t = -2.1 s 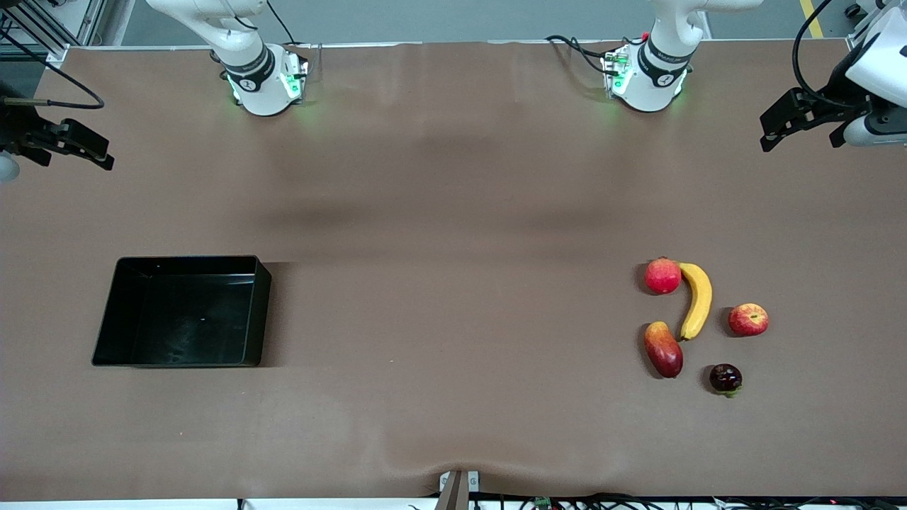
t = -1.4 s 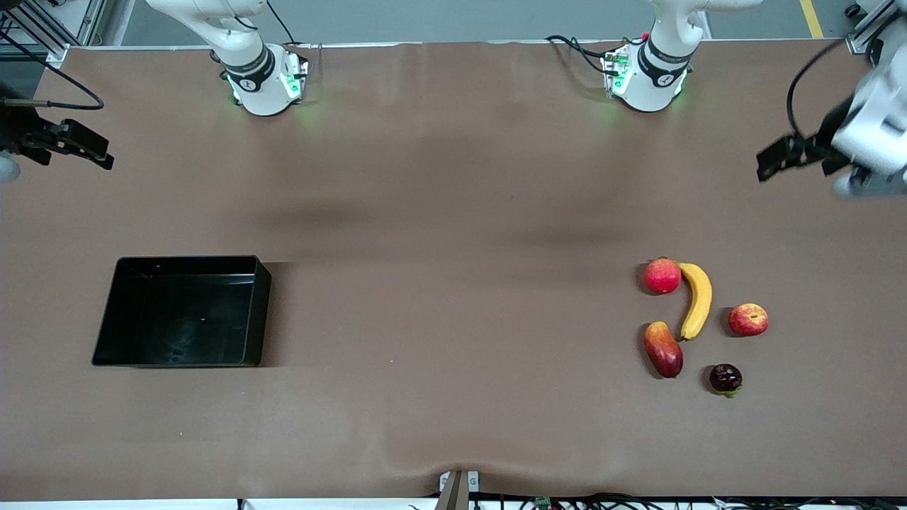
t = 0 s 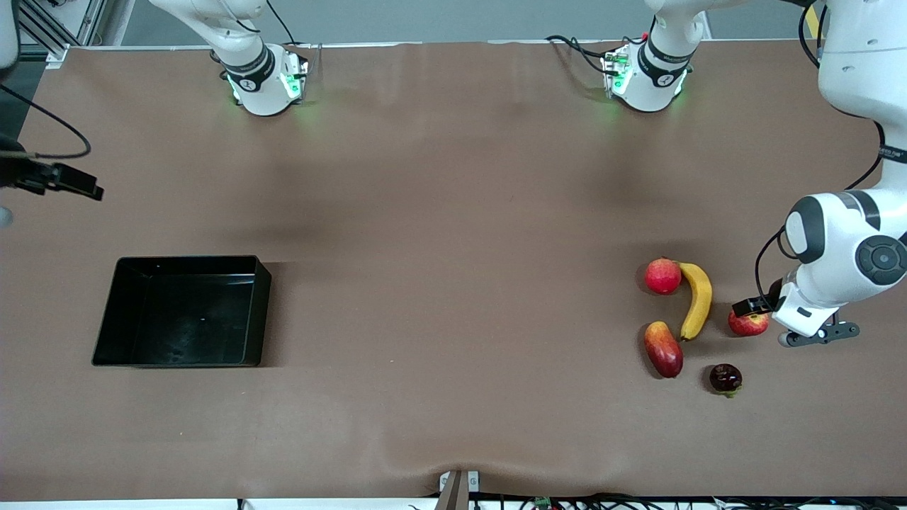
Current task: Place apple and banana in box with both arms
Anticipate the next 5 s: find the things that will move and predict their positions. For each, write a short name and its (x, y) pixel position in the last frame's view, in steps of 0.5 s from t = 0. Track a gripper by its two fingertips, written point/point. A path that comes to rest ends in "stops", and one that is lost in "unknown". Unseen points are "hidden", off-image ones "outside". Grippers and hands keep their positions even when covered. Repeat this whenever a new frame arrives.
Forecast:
black box: (183, 312) (183, 312) (183, 312) (183, 312) (183, 312) (185, 313) (278, 309) (391, 304) (506, 259) (522, 248) (523, 248)
red-yellow apple: (748, 320) (748, 320) (748, 323) (752, 330) (761, 326) (745, 315) (713, 310) (678, 307) (673, 306) hidden hidden
robot's left gripper: (740, 313)/(780, 306) (732, 321)/(770, 314) (732, 325)/(762, 320) (731, 334)/(763, 330) (742, 323)/(780, 321) (726, 312)/(765, 312) (685, 306)/(723, 306) (652, 304)/(689, 302) (653, 304)/(690, 302) (607, 280)/(643, 274) (569, 266)/(601, 258)
robot's right gripper: (47, 189)/(99, 194) (81, 229)/(129, 232) (102, 272)/(146, 272) (80, 301)/(120, 300) (110, 307)/(137, 306) (129, 310)/(130, 310) (185, 321)/(187, 321) (322, 309)/(323, 309) (437, 254)/(439, 254) (455, 237)/(457, 237) (445, 242)/(471, 243)

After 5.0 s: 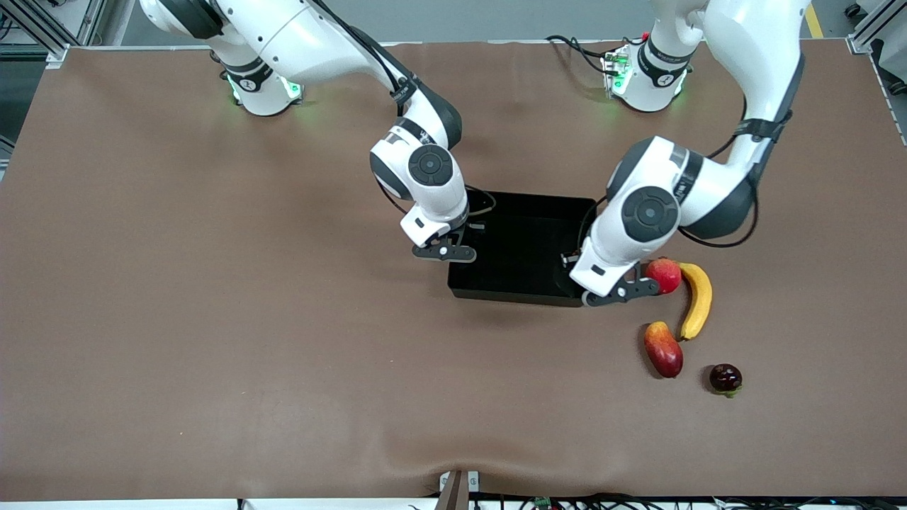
yellow banana: (697, 299) (697, 299) (697, 299) (697, 299) (697, 299) (697, 299) (697, 299) (697, 299) (703, 300) (709, 279) (628, 262)
robot's left gripper: (570, 266)/(603, 259) (536, 247)/(564, 239) (541, 240)/(568, 232) (538, 244)/(573, 234) (583, 254)/(625, 236) (704, 283)/(749, 275) (710, 298)/(747, 299) (697, 297)/(728, 299) (698, 301)/(712, 302) (705, 275)/(724, 276) (596, 249)/(613, 246)
robot's right gripper: (445, 241)/(470, 242) (402, 276)/(443, 276) (304, 309)/(345, 313) (210, 323)/(246, 334) (162, 314)/(197, 325) (179, 269)/(214, 278) (208, 240)/(247, 242) (236, 222)/(278, 214) (209, 216)/(254, 202) (161, 224)/(214, 210) (82, 222)/(140, 216)

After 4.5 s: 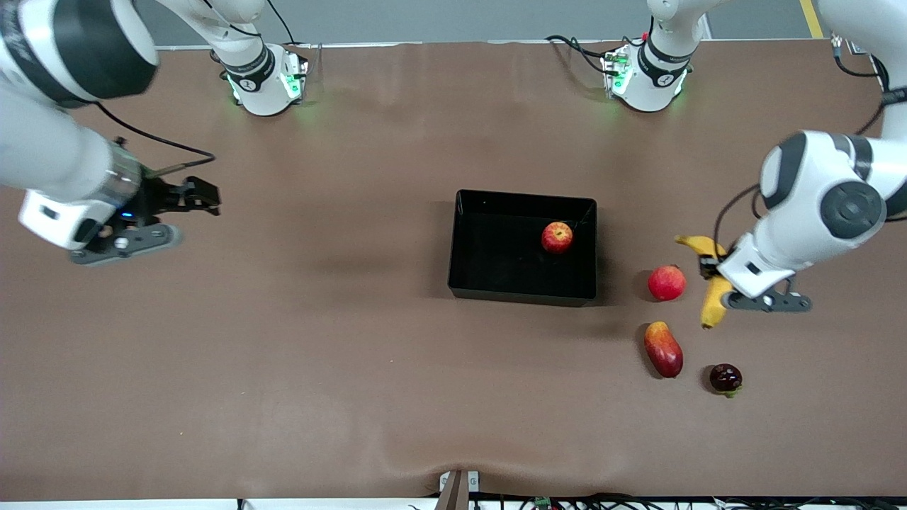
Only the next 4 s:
yellow banana: (711, 279) (631, 262) (550, 245) (495, 236) (492, 242) stops
robot's left gripper: (707, 276)/(725, 277) (599, 250)/(616, 247) (514, 232)/(529, 228) (490, 235)/(504, 231) (492, 254)/(525, 243) (612, 258)/(662, 241) (695, 235)/(756, 221) (757, 193)/(819, 182) (756, 155)/(817, 147)
robot's right gripper: (164, 224)/(216, 210) (84, 222)/(142, 217) (36, 200)/(94, 201) (39, 179)/(96, 181) (34, 171)/(92, 174) (28, 175)/(85, 179) (37, 184)/(92, 189) (30, 194)/(83, 200) (18, 194)/(71, 202)

